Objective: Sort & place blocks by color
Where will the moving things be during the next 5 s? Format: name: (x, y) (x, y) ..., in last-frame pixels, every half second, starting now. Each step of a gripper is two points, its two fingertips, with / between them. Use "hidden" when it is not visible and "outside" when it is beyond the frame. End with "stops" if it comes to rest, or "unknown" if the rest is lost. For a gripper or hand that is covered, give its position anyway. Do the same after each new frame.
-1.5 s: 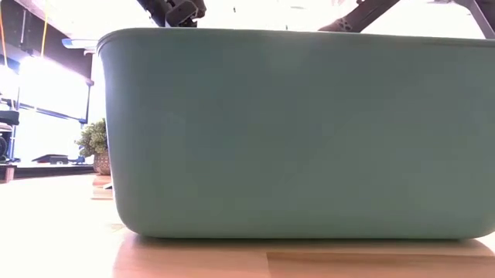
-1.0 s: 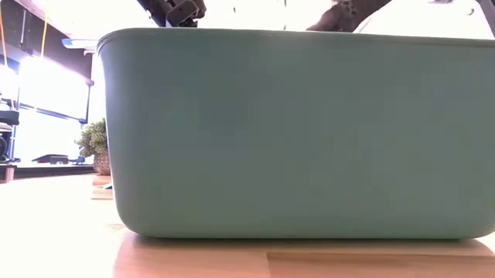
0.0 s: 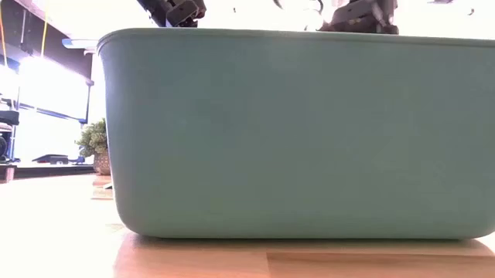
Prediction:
right gripper: (352, 112)/(379, 114) (389, 125)/(419, 128) (426, 138)/(460, 141) (449, 158)/(483, 162) (460, 178)/(491, 181) (464, 189)/(487, 192) (450, 171)/(472, 174) (436, 153)/(457, 156) (408, 136)/(427, 138) (319, 117)/(336, 120) (268, 101)/(284, 107)

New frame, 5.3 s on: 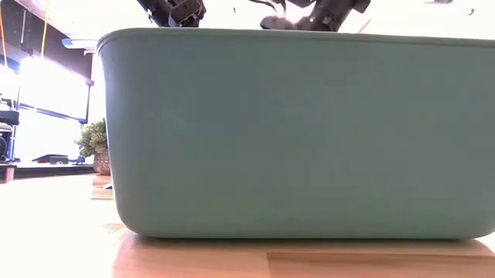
left gripper: (197, 100)/(213, 97) (197, 100)/(213, 97) (197, 100)/(213, 97) (193, 103)/(210, 99) (171, 107)/(196, 103) (148, 120)/(184, 117) (128, 147)/(170, 143) (122, 163)/(161, 161) (116, 180)/(153, 179) (117, 185)/(140, 185) (136, 169)/(154, 169)
right gripper: (271, 108)/(286, 114) (298, 139)/(313, 143) (298, 142)/(316, 146) (301, 130)/(320, 134) (292, 106)/(312, 110) (293, 100)/(312, 104) stops

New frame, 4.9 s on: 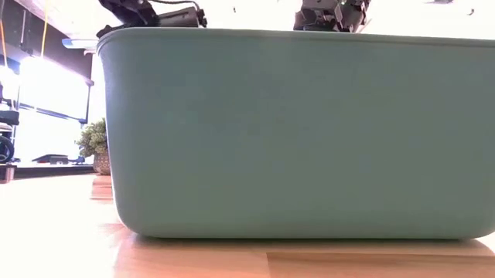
left gripper: (131, 174)/(150, 174) (166, 139)/(183, 136) (189, 133)/(205, 130) (207, 142)/(222, 139) (211, 158)/(226, 156) (214, 170)/(230, 169) (221, 173)/(236, 171) (226, 168)/(243, 165) (227, 155)/(248, 151) (219, 141)/(241, 137) (201, 123)/(222, 119)
right gripper: (295, 100)/(315, 104) (295, 102)/(315, 105) (303, 107)/(323, 111) (316, 115)/(335, 119) (323, 135)/(343, 138) (331, 153)/(350, 156) (340, 164)/(359, 166) (349, 173)/(367, 175) (355, 177)/(370, 178) (345, 169)/(360, 170) (325, 152)/(340, 154)

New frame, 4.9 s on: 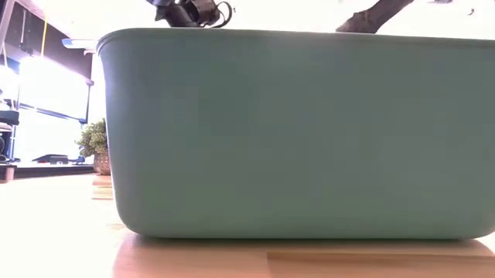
left gripper: (205, 124)/(227, 120) (188, 122)/(211, 118) (172, 121)/(195, 117) (155, 120)/(178, 116) (129, 114)/(155, 110) (94, 87)/(120, 86) outside outside outside outside outside
right gripper: (325, 154)/(340, 157) (325, 145)/(340, 147) (325, 135)/(340, 137) (324, 127)/(340, 130) (323, 127)/(339, 130) (321, 119)/(337, 122) stops

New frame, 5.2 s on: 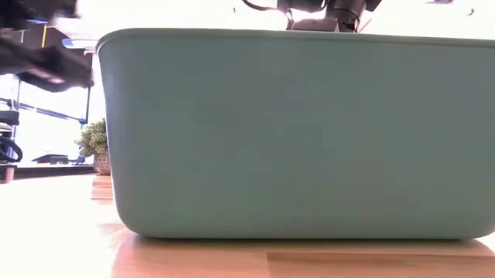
left gripper: outside (112, 139)/(131, 135) (164, 133)/(180, 129) (193, 119)/(207, 115) (217, 104)/(230, 99) (220, 104)/(233, 99) stops
right gripper: (321, 117)/(336, 120) (321, 117)/(336, 120) (292, 116)/(307, 121) (267, 111)/(283, 118) (244, 104)/(259, 114) (242, 104)/(257, 114) (237, 100)/(252, 109) (233, 100)/(247, 109) (230, 102)/(241, 110) (230, 102)/(241, 110) (237, 106)/(248, 114)

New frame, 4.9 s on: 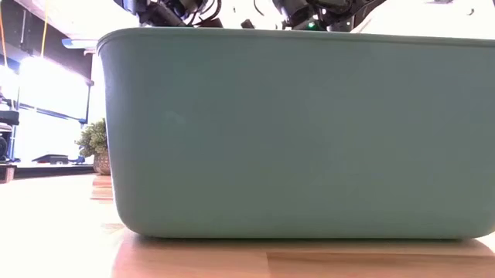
right gripper: (230, 102)/(241, 110) (261, 123)/(274, 130) (282, 151)/(296, 154) (286, 167)/(301, 169) (292, 158)/(311, 160) (303, 151)/(323, 154) (313, 153)/(332, 155) (319, 155)/(339, 157) (330, 158)/(350, 160) (336, 158)/(355, 161) (336, 158)/(356, 161)

